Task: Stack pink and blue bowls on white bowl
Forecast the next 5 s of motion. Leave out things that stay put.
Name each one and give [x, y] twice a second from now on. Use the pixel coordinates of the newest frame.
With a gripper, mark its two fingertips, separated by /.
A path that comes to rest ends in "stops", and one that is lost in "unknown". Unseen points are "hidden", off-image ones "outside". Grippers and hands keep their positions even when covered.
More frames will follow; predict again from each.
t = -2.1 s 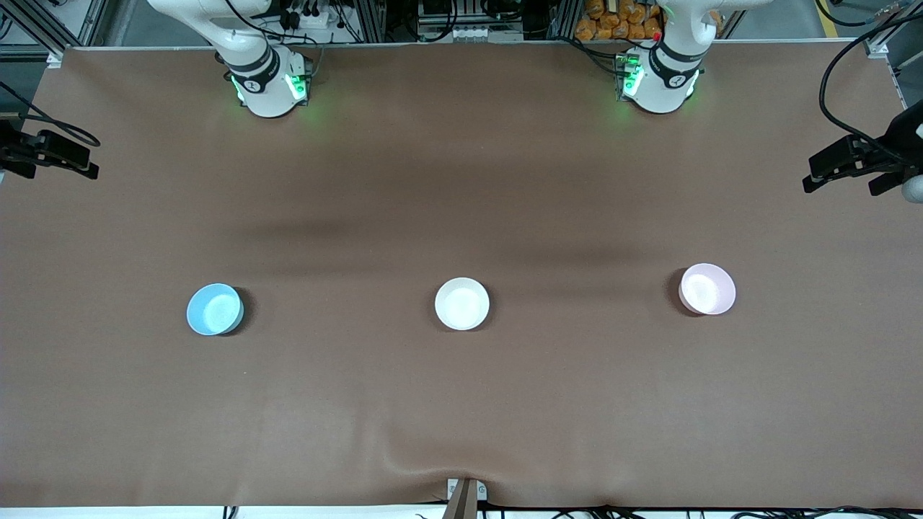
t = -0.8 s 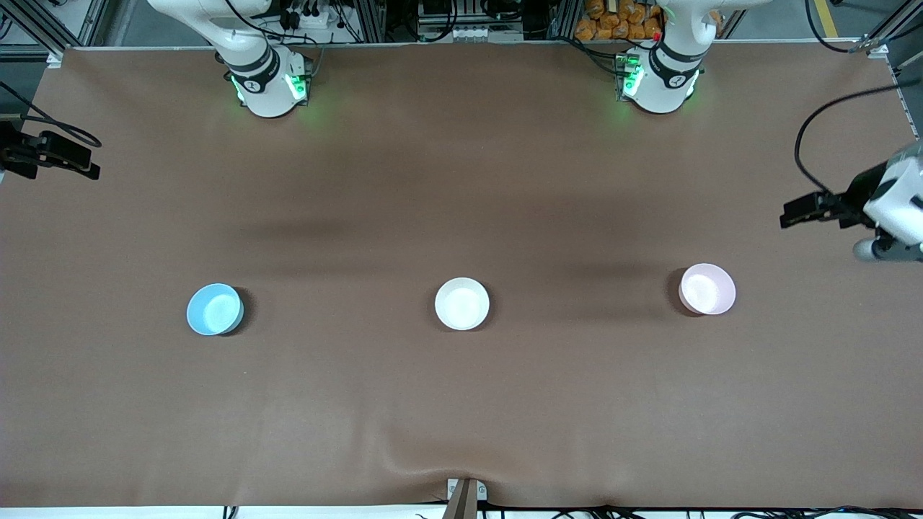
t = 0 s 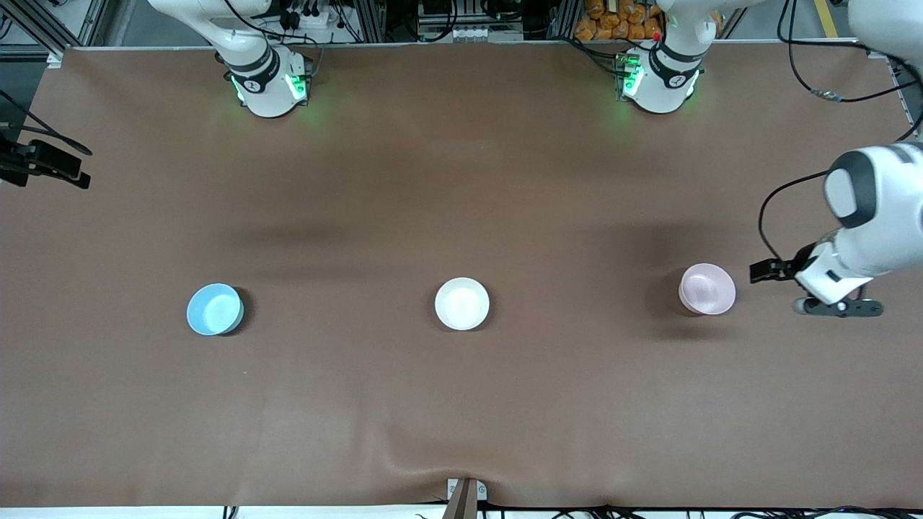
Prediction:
pink bowl: [707, 290] [707, 290] [707, 290] [710, 289] [694, 292] [615, 302] [531, 301] [481, 300] [472, 300] [466, 301] [461, 302]
robot's left gripper: [755, 279]/[799, 281] [727, 287]/[761, 289] [725, 292]/[749, 295] [737, 292]/[738, 293] [723, 293]/[724, 293] [644, 302]/[645, 302] [556, 297]/[557, 296] [505, 294]/[506, 294] [480, 290]/[480, 290] [485, 297]/[486, 297] [486, 296]/[487, 296]
robot's right gripper: [29, 181]/[86, 183] [32, 192]/[88, 195] [41, 212]/[92, 214] [103, 252]/[147, 251] [147, 279]/[186, 277] [150, 291]/[189, 289] [155, 300]/[193, 299] [169, 307]/[206, 307] [185, 307]/[210, 307] [195, 311]/[196, 311] [189, 312]/[191, 312]

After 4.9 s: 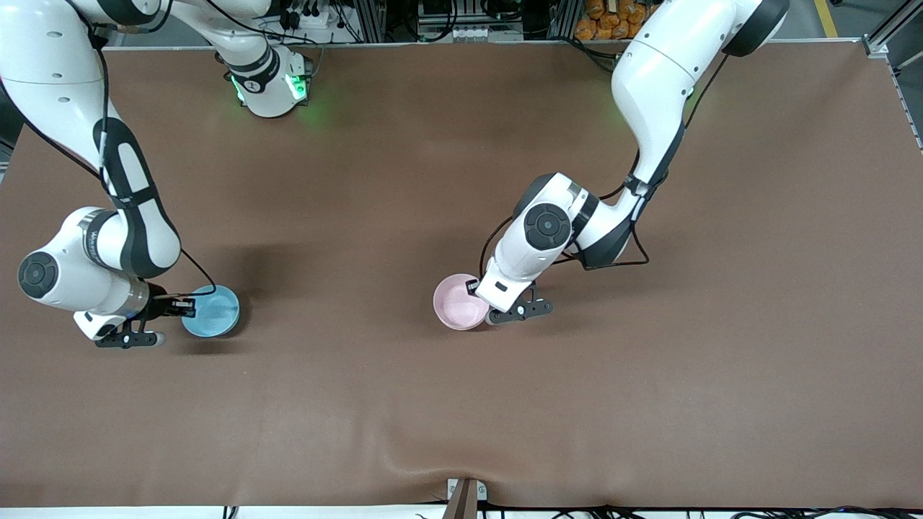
blue bowl: [211, 311] [209, 301] [219, 291] [269, 284] [337, 276] [398, 279] [434, 289] [456, 293] [464, 292] stops
robot's left gripper: [486, 296]/[487, 296] [484, 298]/[485, 298] [471, 306]/[496, 301] [518, 326]/[559, 316] [600, 341]/[644, 333] [692, 301]/[743, 299] [765, 199]/[827, 197] [803, 149]/[869, 147] [793, 171]/[858, 171] stops
robot's right gripper: [189, 313]/[191, 313] [189, 304]/[190, 304] [199, 294]/[200, 293] [234, 286]/[236, 286] [318, 275]/[320, 275] [395, 282]/[397, 282] [422, 287]/[424, 288] [438, 287]/[440, 288] stops

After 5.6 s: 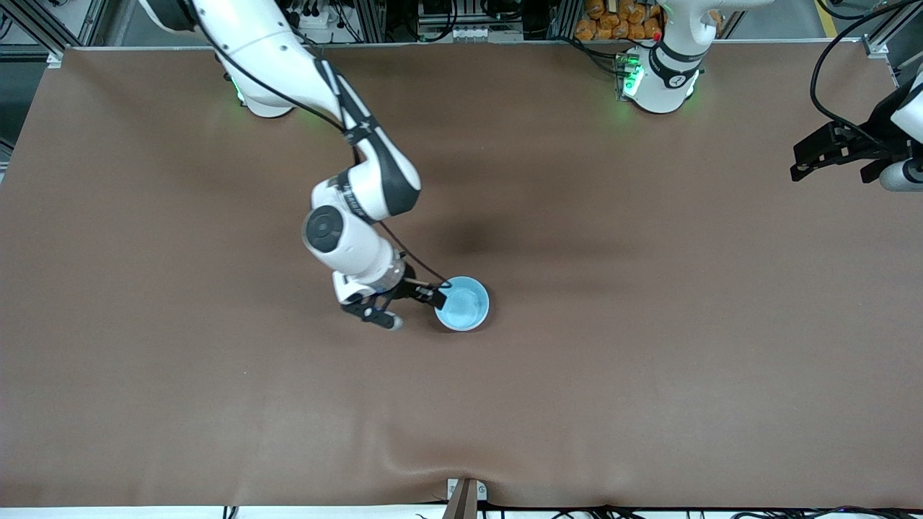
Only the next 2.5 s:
robot's right gripper: [407, 295]/[438, 306] [326, 307]/[362, 315] [228, 287]/[266, 288] [139, 254]/[183, 252] [43, 205]/[95, 203] [31, 176]/[88, 176]

